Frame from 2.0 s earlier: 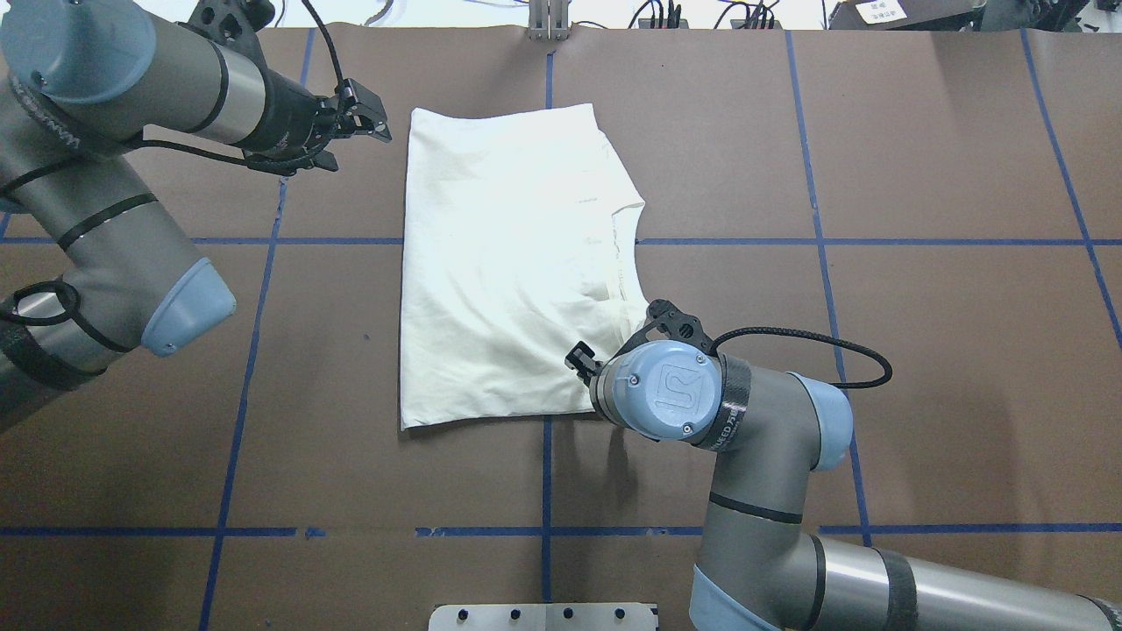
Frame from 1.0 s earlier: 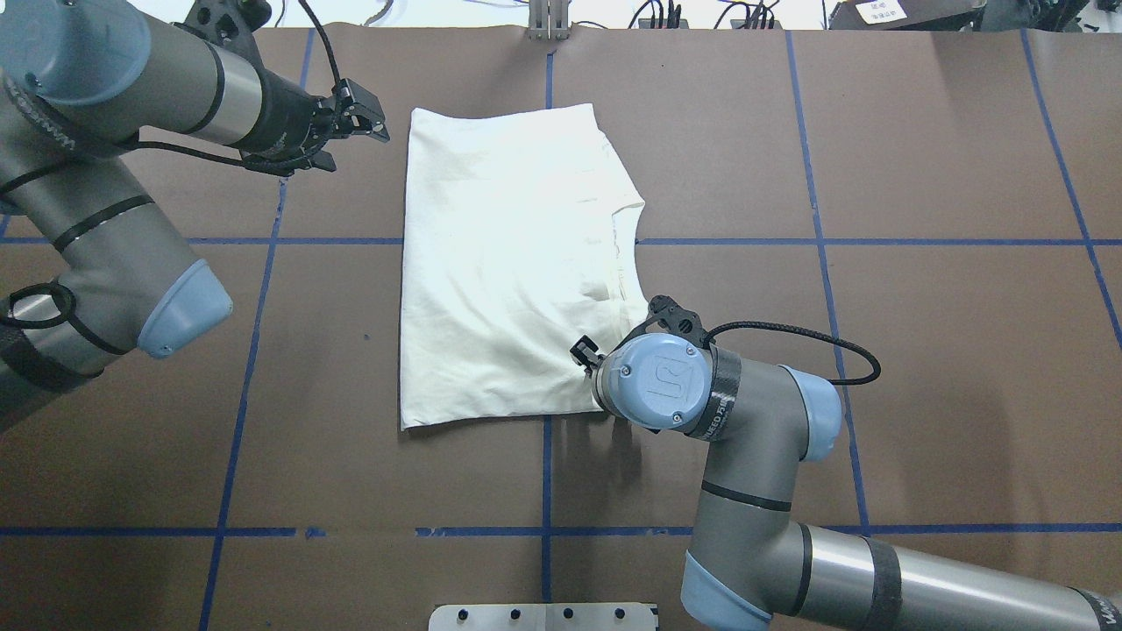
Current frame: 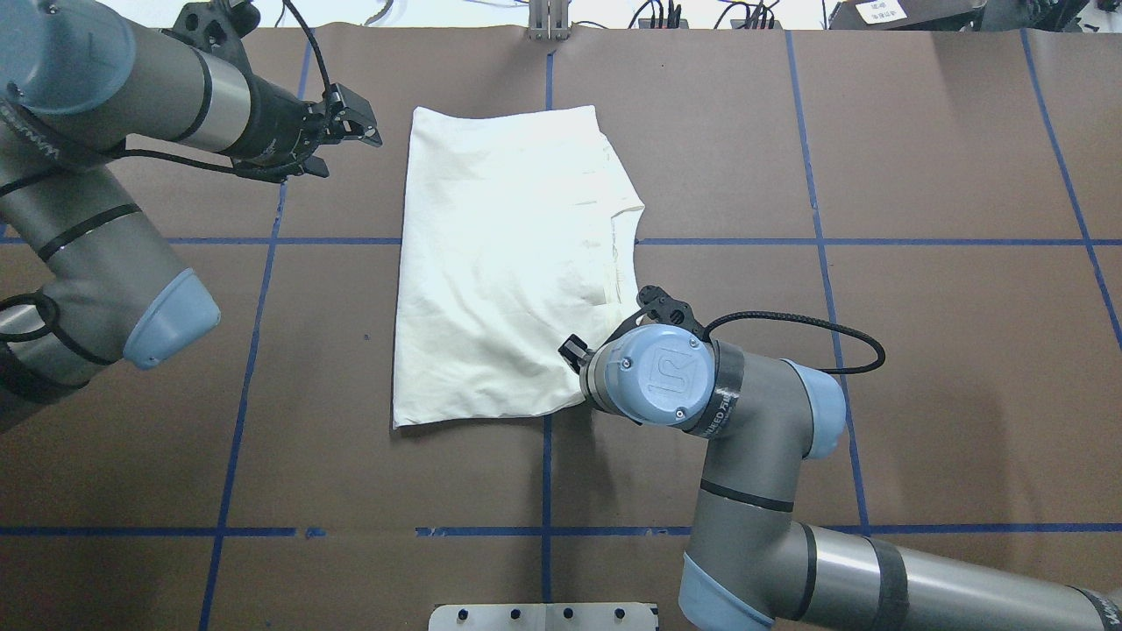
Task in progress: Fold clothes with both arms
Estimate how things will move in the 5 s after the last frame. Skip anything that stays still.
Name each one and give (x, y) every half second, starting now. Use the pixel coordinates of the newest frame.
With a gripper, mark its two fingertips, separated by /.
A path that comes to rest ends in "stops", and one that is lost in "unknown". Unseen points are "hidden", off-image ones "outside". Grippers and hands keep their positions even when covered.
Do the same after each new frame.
white shirt: (512, 265) (531, 299) (539, 310) (540, 313) (540, 313) (540, 314) (540, 314) (540, 314) (542, 315) (558, 359) (559, 354)
robot's left gripper: (329, 168)/(378, 141) (357, 240)/(404, 207) (369, 316)/(416, 283) (370, 364)/(418, 332) (379, 414)/(427, 382) (392, 464)/(440, 432) (397, 486)/(439, 459) (411, 481)/(426, 472) (420, 477)/(421, 477) (429, 485)/(430, 485) (446, 462)/(447, 461)
robot's right gripper: (592, 381)/(595, 384) (612, 420)/(615, 423) (615, 437)/(618, 440) (614, 437)/(618, 440) (614, 436)/(618, 439) (618, 436)/(622, 439) (617, 436)/(620, 439) (615, 437)/(619, 440) (617, 437)/(621, 440) (652, 489)/(657, 493) (656, 443)/(660, 447)

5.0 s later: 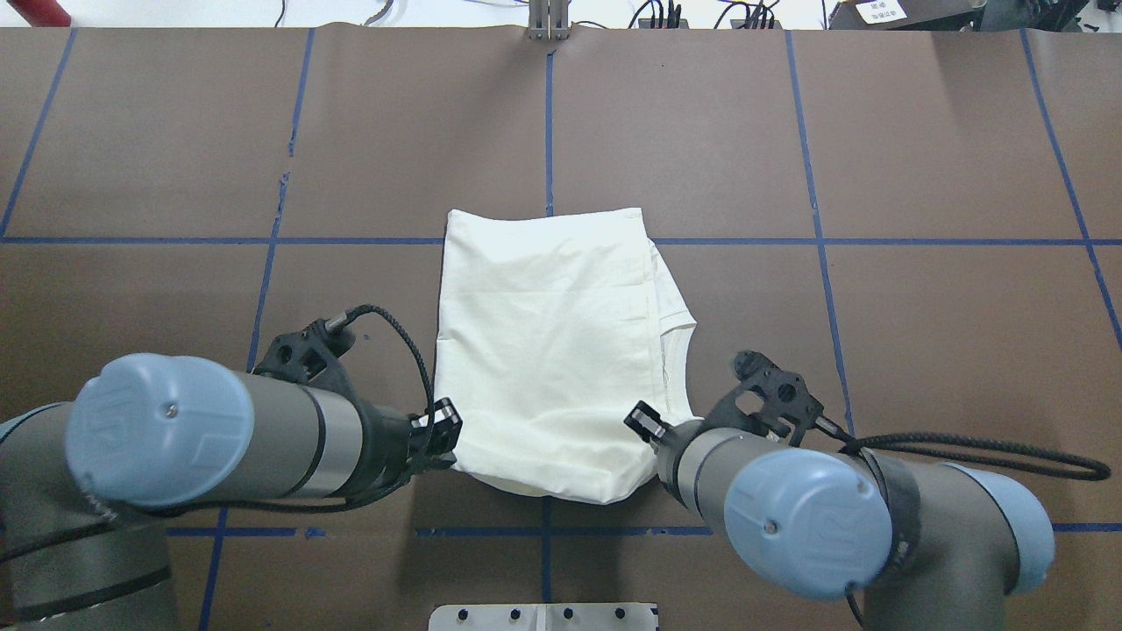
white shirt: (559, 354) (559, 318) (557, 296) (551, 284) (545, 265) stops
robot's left gripper: (448, 456)/(449, 455) (461, 323)/(462, 323) (449, 220)/(450, 220) (440, 188)/(440, 188) (436, 158)/(438, 157) (413, 123)/(439, 106) (383, 141)/(407, 127) (367, 171)/(382, 164) (398, 206)/(398, 206) (428, 238)/(428, 238) (455, 286)/(456, 286)
robot's right gripper: (654, 437)/(659, 441) (646, 317)/(650, 320) (617, 249)/(620, 252) (614, 227)/(617, 230) (613, 202)/(618, 207) (618, 184)/(627, 193) (626, 187)/(626, 187) (612, 166)/(612, 166) (618, 180)/(618, 180) (585, 242)/(585, 242) (587, 260)/(587, 260)

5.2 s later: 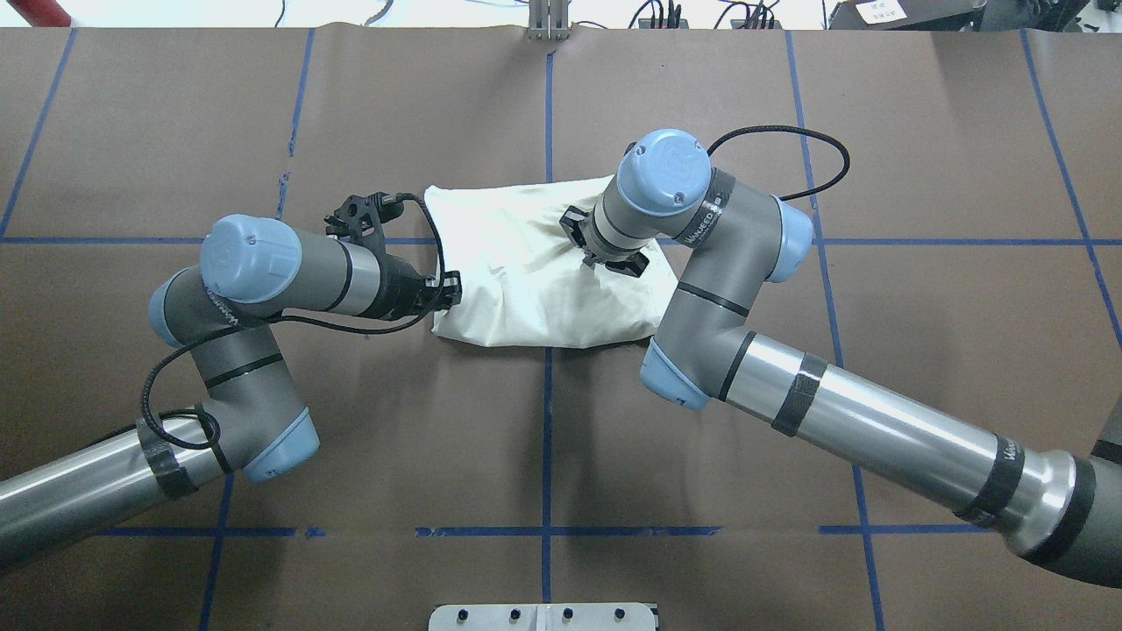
robot's left gripper: (462, 304)/(462, 304) (451, 348)/(451, 348) (436, 373)/(436, 372) (463, 319)/(463, 319) (463, 328)/(464, 328) (444, 329)/(445, 329) (396, 276)/(396, 276) (247, 216)/(248, 216) outside outside outside
robot's right gripper: (589, 259)/(589, 259) (592, 252)/(592, 252) (600, 237)/(600, 237) (605, 231)/(605, 231) (608, 228)/(608, 228) (614, 221)/(614, 221) (646, 202)/(646, 202) (777, 174)/(777, 174) (1015, 163)/(1015, 163) outside outside

